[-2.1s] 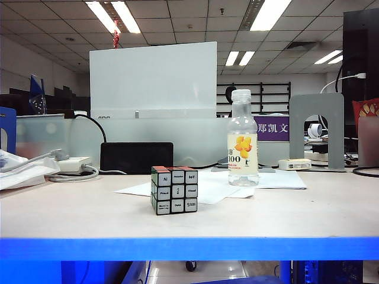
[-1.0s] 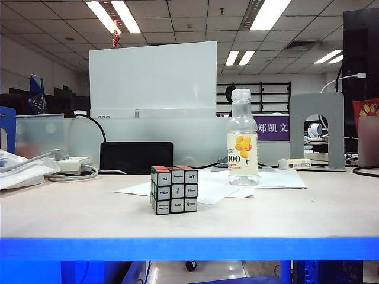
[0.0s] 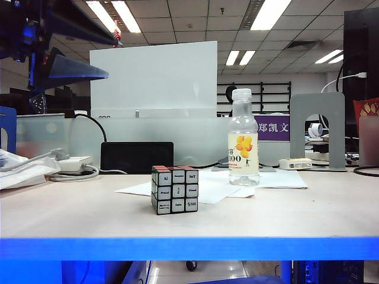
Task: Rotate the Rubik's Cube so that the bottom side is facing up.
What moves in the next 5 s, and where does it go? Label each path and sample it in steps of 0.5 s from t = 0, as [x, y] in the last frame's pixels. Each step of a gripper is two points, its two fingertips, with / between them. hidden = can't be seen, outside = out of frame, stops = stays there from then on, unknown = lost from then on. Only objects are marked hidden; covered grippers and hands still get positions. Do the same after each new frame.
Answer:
Rubik's Cube: [174, 190] [174, 190] [174, 190] [175, 190] [175, 189] [176, 189] [177, 188] [179, 185] [191, 168] [212, 124] [223, 71]
robot's left gripper: [109, 78]/[118, 47] [105, 155]/[122, 137] [133, 154]/[146, 139] [139, 185]/[151, 175] [158, 175]/[169, 164] [172, 189]/[184, 184] [179, 199]/[195, 192] [183, 195]/[194, 191] [198, 181]/[210, 170] [222, 136]/[233, 116] [230, 80]/[237, 53]

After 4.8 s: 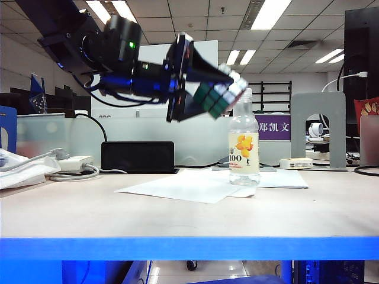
Rubik's Cube: [221, 91] [228, 36] [240, 1] hidden hidden hidden hidden hidden hidden hidden hidden
robot's left gripper: [229, 101]/[238, 77] [240, 46]/[242, 14] [246, 9]/outside outside outside outside outside outside outside outside outside

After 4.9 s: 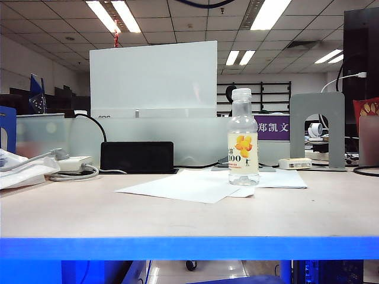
robot's left gripper: outside outside outside outside outside outside outside outside [223, 4]/outside outside [170, 23]/outside

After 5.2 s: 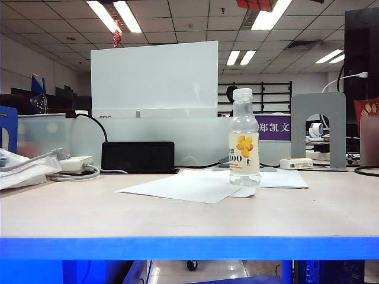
Rubik's Cube: [258, 0] [262, 27] [249, 67] [244, 114] [234, 134] [224, 151] [217, 168] [216, 182] stops
robot's left gripper: outside [112, 5]/outside [106, 17]/outside [112, 18]/outside [101, 30]/outside [99, 37]/[129, 6] [91, 47]/[122, 19] [91, 49]/[121, 22] [90, 54]/[121, 28] stops
robot's right gripper: outside [264, 7]/[275, 32] [242, 46]/[257, 65] [235, 102]/[252, 116] [224, 122]/[242, 134] [219, 142]/[238, 151] [210, 150]/[230, 157] [207, 173]/[227, 179] stops

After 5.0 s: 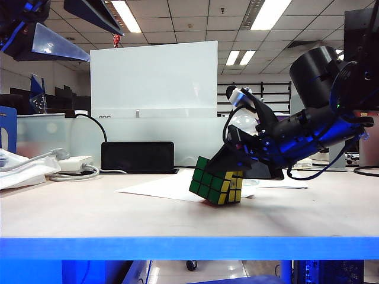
Rubik's Cube: [216, 181] [217, 183] [215, 184] [214, 185] [214, 185] [214, 185] [214, 185] [213, 185] [210, 184] stops
robot's left gripper: [90, 56]/[121, 31] [90, 56]/[121, 31] [90, 56]/[121, 31] [89, 57]/[120, 31] [87, 57]/[119, 33] [90, 63]/[122, 39] stops
robot's right gripper: [207, 175]/[227, 181] [207, 186]/[231, 195] [199, 174]/[231, 187] [193, 153]/[222, 169] [195, 116]/[207, 125] [195, 123]/[195, 124] [194, 136]/[195, 136] [199, 154]/[199, 154] [197, 165]/[198, 166] [193, 167]/[194, 168] [193, 104]/[194, 105]

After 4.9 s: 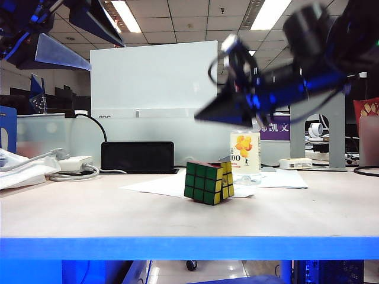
robot's left gripper: [92, 66]/[123, 42] [73, 39]/[108, 22] outside outside outside outside outside outside outside stops
robot's right gripper: [193, 117]/[194, 118] [207, 52]/[207, 53] [241, 17]/[242, 17] [278, 30]/[279, 31] [307, 35]/[308, 35] [329, 41]/[330, 42] [333, 52]/[334, 53] [360, 85]/[361, 85] [376, 87]/[378, 87] [378, 92]/outside [371, 116]/[373, 116]

